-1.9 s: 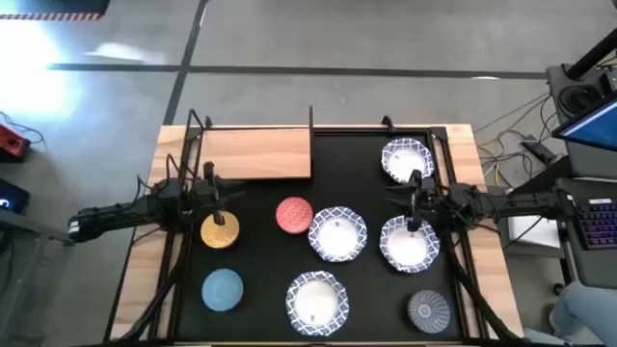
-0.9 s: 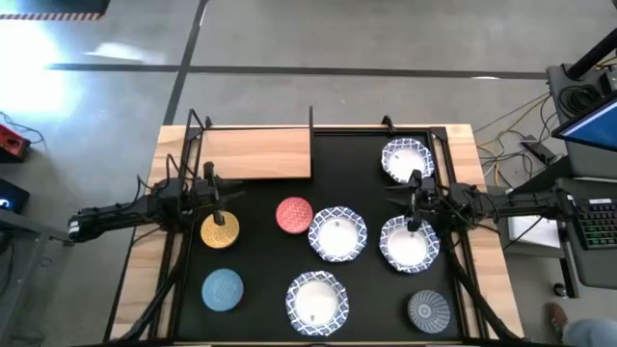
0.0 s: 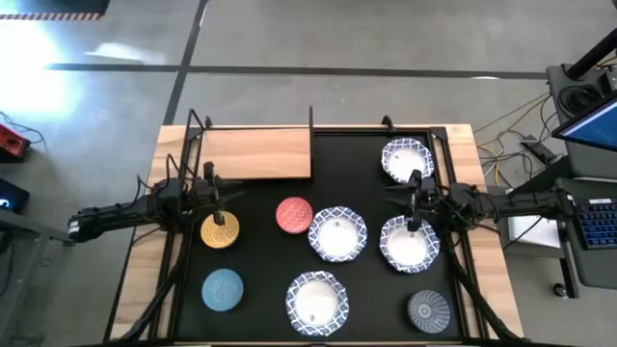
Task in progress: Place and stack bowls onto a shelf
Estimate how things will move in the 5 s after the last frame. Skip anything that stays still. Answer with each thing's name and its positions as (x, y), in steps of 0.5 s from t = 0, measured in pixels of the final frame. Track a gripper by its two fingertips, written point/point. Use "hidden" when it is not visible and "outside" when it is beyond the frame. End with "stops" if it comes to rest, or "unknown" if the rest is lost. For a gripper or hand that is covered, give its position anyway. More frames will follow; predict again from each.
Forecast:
right gripper: (385, 200)/(385, 188) (385, 200)/(385, 188) (385, 200)/(385, 188) (385, 200)/(385, 188) (385, 194)/(386, 184) (387, 186)/(389, 177) (388, 179)/(391, 171) (390, 177)/(394, 169) stops

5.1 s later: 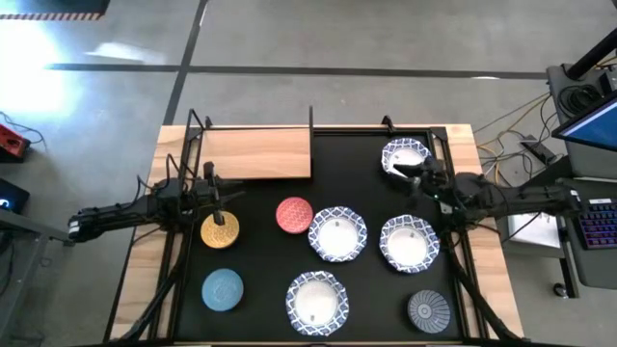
pink bowl with gray striped interior: (429, 311) (429, 311) (429, 311) (429, 311) (429, 311) (429, 311) (429, 311) (429, 311) (426, 313) (421, 316) (416, 320)
right gripper: (389, 173)/(393, 165) (387, 196)/(390, 187) (388, 214)/(386, 206) (394, 247)/(389, 238) (400, 280)/(392, 271) (413, 300)/(403, 293) (420, 309)/(408, 303) (419, 313)/(408, 308) (416, 315)/(407, 312) (413, 317)/(406, 313) (409, 318)/(404, 315)

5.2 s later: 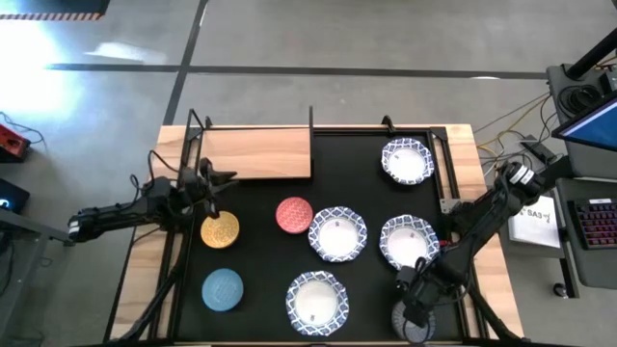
pink bowl with gray striped interior: (414, 321) (378, 267) (343, 213) (320, 176) (305, 151) (290, 125) (277, 131) (280, 133) (282, 133) (280, 138) (280, 143)
left gripper: (238, 173)/(239, 180) (242, 169)/(244, 177) (245, 166)/(249, 175) (250, 160)/(255, 168) (256, 152)/(263, 160) (261, 145)/(271, 151) (261, 141)/(270, 146) (266, 142)/(274, 144) (263, 139)/(269, 144) stops
right gripper: (408, 319)/(404, 316) (374, 272)/(371, 269) (339, 226)/(337, 222) (320, 189)/(318, 185) (309, 160)/(309, 155) (299, 130)/(299, 125) (293, 126)/(295, 120) (297, 128)/(298, 121) (298, 128)/(300, 122) (295, 132)/(297, 126) (294, 136)/(297, 131)

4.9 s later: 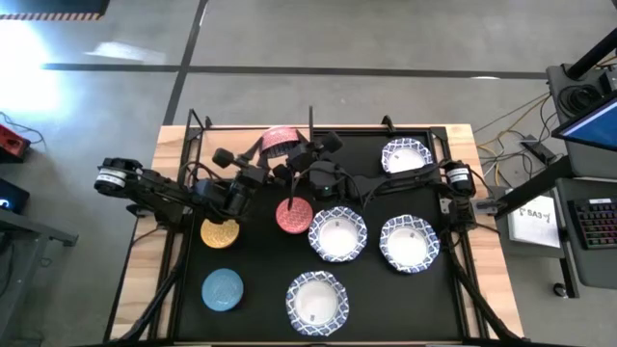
pink bowl with gray striped interior: (280, 143) (280, 147) (279, 153) (279, 156) (276, 151) (275, 155) (275, 156) (273, 142) (269, 144) (262, 158) (239, 159)
left gripper: (263, 136)/(267, 146) (263, 138)/(267, 147) (262, 141)/(266, 148) (263, 142)/(266, 148) (260, 138)/(263, 143) (261, 141)/(263, 146) (257, 143)/(261, 147) (256, 129)/(259, 133) (260, 136)/(261, 140) (264, 157)/(262, 160) (244, 157)/(241, 159)
right gripper: (294, 136)/(297, 130) (295, 139)/(298, 132) (294, 147)/(297, 143) (293, 152)/(296, 146) (288, 151)/(293, 142) (287, 157)/(292, 144) (292, 164)/(296, 151) (300, 160)/(302, 148) (307, 166)/(305, 154) (312, 176)/(308, 166) (326, 183)/(316, 176)

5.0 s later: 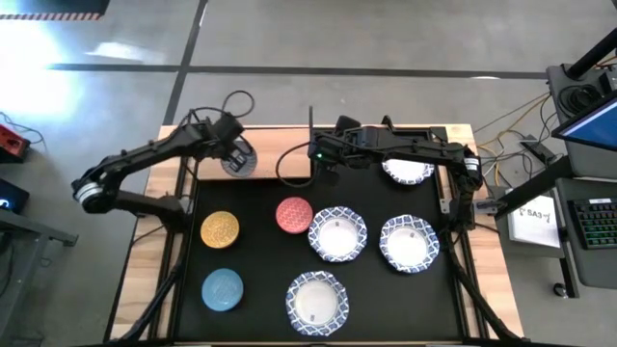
pink bowl with gray striped interior: (239, 159) (228, 155) (229, 149) stops
left gripper: (244, 157)/(241, 159) (232, 152)/(230, 155) (235, 147)/(233, 150) (236, 147)/(234, 150) (237, 147)/(233, 151) (237, 147)/(232, 153) (236, 148)/(231, 155) (235, 149)/(229, 157) (242, 156)/(236, 163) (249, 162)/(243, 168) (255, 169)/(250, 173)

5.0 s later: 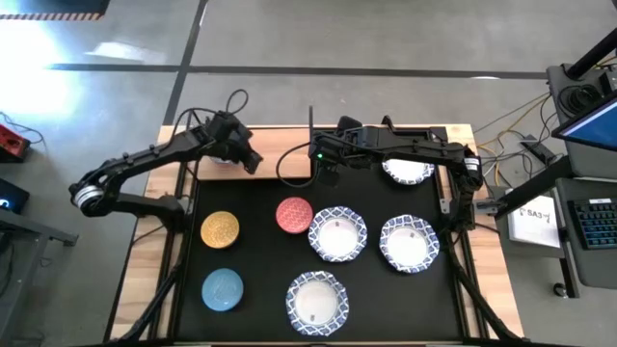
red patterned bowl: (294, 215) (294, 215) (294, 215) (293, 216) (290, 220) (288, 215) (260, 177) (231, 147) (226, 144) (227, 147) (228, 148)
left gripper: (255, 169)/(250, 173) (267, 198)/(260, 202) (278, 214)/(270, 219) (287, 221)/(278, 227) (282, 225)/(279, 227) (279, 219)/(275, 223) (253, 185)/(249, 188) (235, 157)/(231, 160) (232, 152)/(228, 154) stops
right gripper: (328, 184)/(318, 177) (333, 187)/(324, 180) (338, 189)/(329, 182) (342, 190)/(333, 183) (343, 191)/(334, 184) (346, 192)/(336, 185) (348, 192)/(338, 185) stops

